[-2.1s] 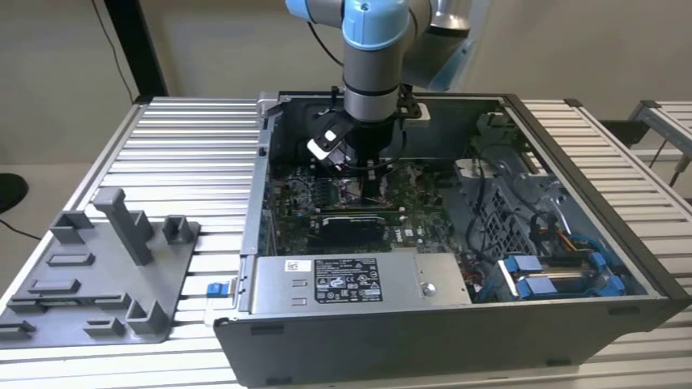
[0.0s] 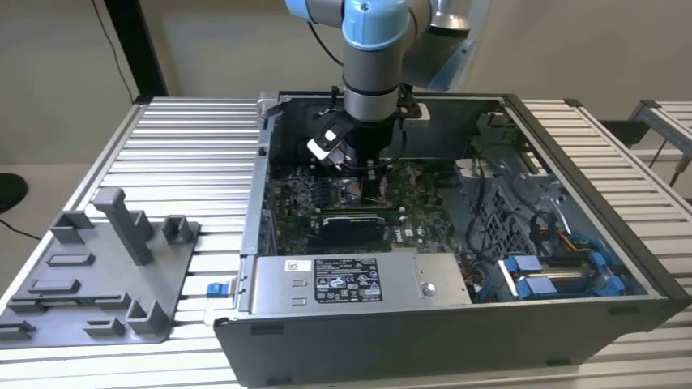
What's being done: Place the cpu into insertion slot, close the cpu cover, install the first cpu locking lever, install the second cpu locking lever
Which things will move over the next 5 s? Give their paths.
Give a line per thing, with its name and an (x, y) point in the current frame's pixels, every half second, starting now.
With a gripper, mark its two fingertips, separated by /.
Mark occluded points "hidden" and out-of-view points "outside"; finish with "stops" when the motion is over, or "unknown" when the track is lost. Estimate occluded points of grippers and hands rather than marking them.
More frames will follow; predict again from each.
gripper: (363, 196)/(363, 196) (363, 195)/(363, 195) (363, 196)/(363, 196) (363, 196)/(363, 196) (363, 196)/(363, 196) (363, 196)/(363, 196) (363, 196)/(363, 196) (363, 197)/(363, 197) (363, 197)/(363, 197) (366, 210)/(361, 175) (367, 201)/(362, 166)

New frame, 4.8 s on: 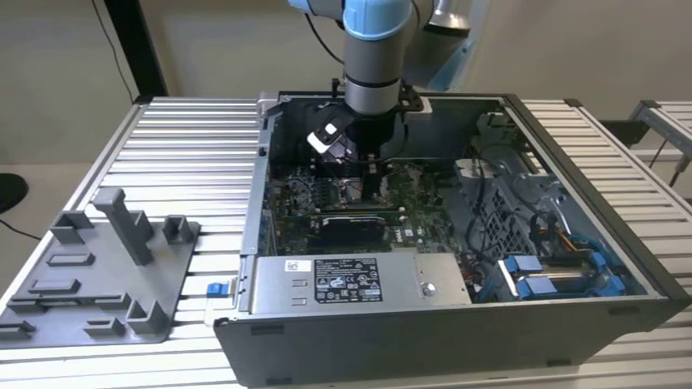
gripper: (367, 204)/(361, 170) (368, 194)/(362, 160) (370, 184)/(364, 150) (370, 183)/(364, 149) (366, 170)/(366, 170) (366, 170)/(366, 170) (366, 170)/(366, 170) (376, 170)/(376, 170) (392, 170)/(392, 170) (404, 169)/(404, 169) (414, 169)/(414, 169)

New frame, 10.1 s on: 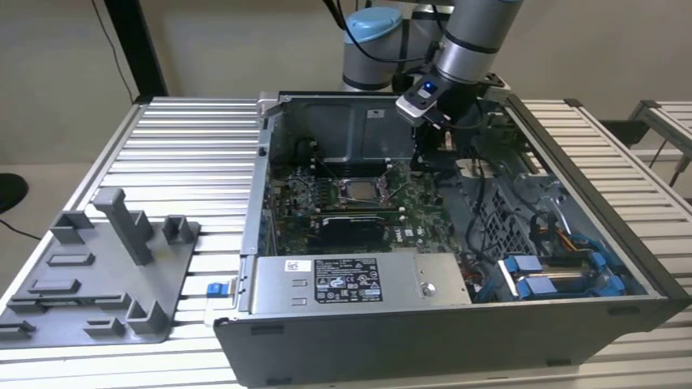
metal CPU cover: (394, 176) (390, 175) (387, 174) (384, 173) (378, 174) (371, 180) (363, 189) stops
gripper: (414, 172)/(414, 172) (410, 171)/(410, 171) (405, 171)/(405, 171) (397, 171)/(397, 171) (389, 172)/(389, 172) (382, 172)/(382, 172) (377, 172)/(377, 172) (365, 173)/(365, 173) (355, 174)/(355, 174) (346, 178)/(346, 178) (345, 181)/(345, 181)

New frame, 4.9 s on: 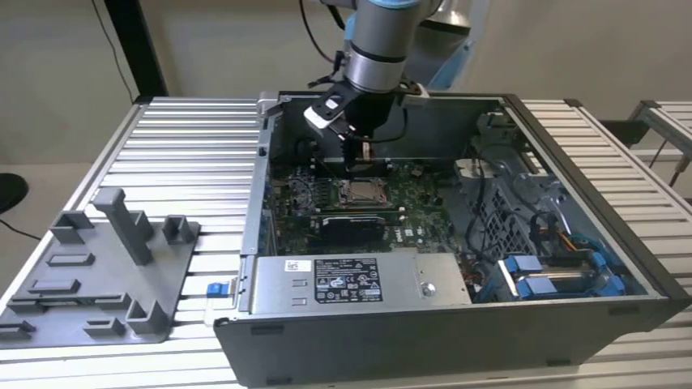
gripper: (346, 180)/(346, 180) (344, 184)/(344, 184) (343, 188)/(343, 188) (342, 192)/(342, 192) (341, 194)/(341, 194) (341, 195)/(341, 195) (340, 194)/(340, 194) (341, 184)/(341, 184) (341, 177)/(341, 177) stops

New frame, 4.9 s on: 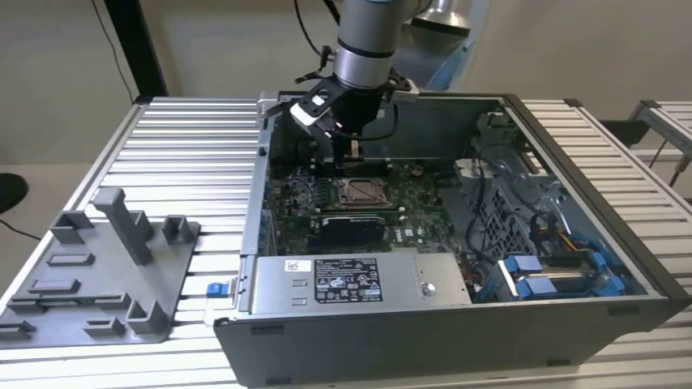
gripper: (337, 178)/(337, 178) (328, 179)/(328, 179) (315, 180)/(315, 180) (311, 181)/(311, 181) (311, 181)/(311, 181) (311, 181)/(311, 181) (311, 180)/(311, 180) (305, 175)/(305, 175) (304, 172)/(304, 172) stops

